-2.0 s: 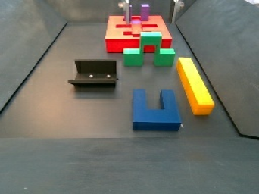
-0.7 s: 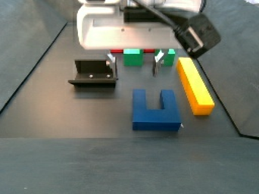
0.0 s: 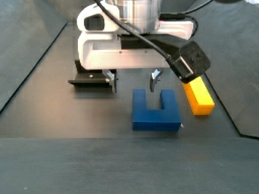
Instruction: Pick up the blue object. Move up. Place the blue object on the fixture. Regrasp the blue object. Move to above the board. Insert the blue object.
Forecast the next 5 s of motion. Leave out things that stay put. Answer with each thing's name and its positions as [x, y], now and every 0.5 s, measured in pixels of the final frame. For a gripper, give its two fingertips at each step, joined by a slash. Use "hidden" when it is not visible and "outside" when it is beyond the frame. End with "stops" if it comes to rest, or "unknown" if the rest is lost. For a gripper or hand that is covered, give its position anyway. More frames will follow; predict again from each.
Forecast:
blue U-shaped block: [156, 111] [156, 111] [156, 111] [156, 111] [152, 111] [155, 110] [155, 109] [154, 108] [152, 95] [140, 80] [118, 63]
gripper: [115, 90]/[149, 89] [116, 94]/[149, 93] [115, 97]/[147, 97] [115, 97]/[147, 96] [123, 97]/[142, 97] [128, 97]/[142, 97] [129, 95]/[143, 95] [127, 94]/[141, 94] [127, 80]/[142, 80] [114, 66]/[130, 67] [95, 46]/[111, 47]

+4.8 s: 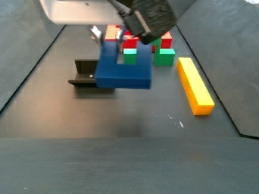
blue U-shaped block: [124, 66] [109, 60] [96, 53] [90, 49] [87, 51] [87, 53] [90, 55] [94, 57] [93, 62] stops
gripper: [101, 49]/[117, 50] [88, 41]/[103, 43] [79, 34]/[94, 36] [72, 28]/[86, 31] [66, 29]/[80, 32] [68, 33]/[81, 36] [69, 37]/[83, 38] [74, 40]/[88, 42] [74, 46]/[87, 47] [65, 45]/[95, 48] [59, 36]/[89, 39]

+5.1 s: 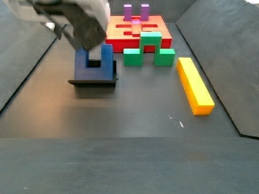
gripper: [59, 36]/[89, 39] [60, 35]/[89, 35] [62, 33]/[90, 32] [63, 30]/[91, 30] [60, 38]/[89, 38] [63, 38]/[92, 38] [62, 45]/[90, 44] [65, 53]/[93, 52] [67, 58]/[95, 56] [74, 57]/[86, 56] [76, 57]/[88, 57]

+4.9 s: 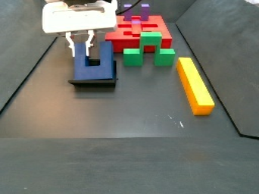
blue U-shaped block: [94, 61] [96, 60] [95, 49] [86, 10] hidden hidden hidden hidden hidden [137, 1] [137, 8]
gripper: [75, 57]/[88, 56] [77, 55]/[90, 54] [78, 51]/[91, 50] outside outside outside outside outside outside outside outside

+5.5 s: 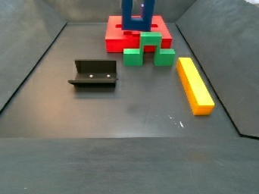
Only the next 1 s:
blue U-shaped block: [138, 14] [138, 17] [140, 20]
gripper: [120, 6]/[131, 7] [120, 10]/[131, 11] [122, 12]/[133, 13]

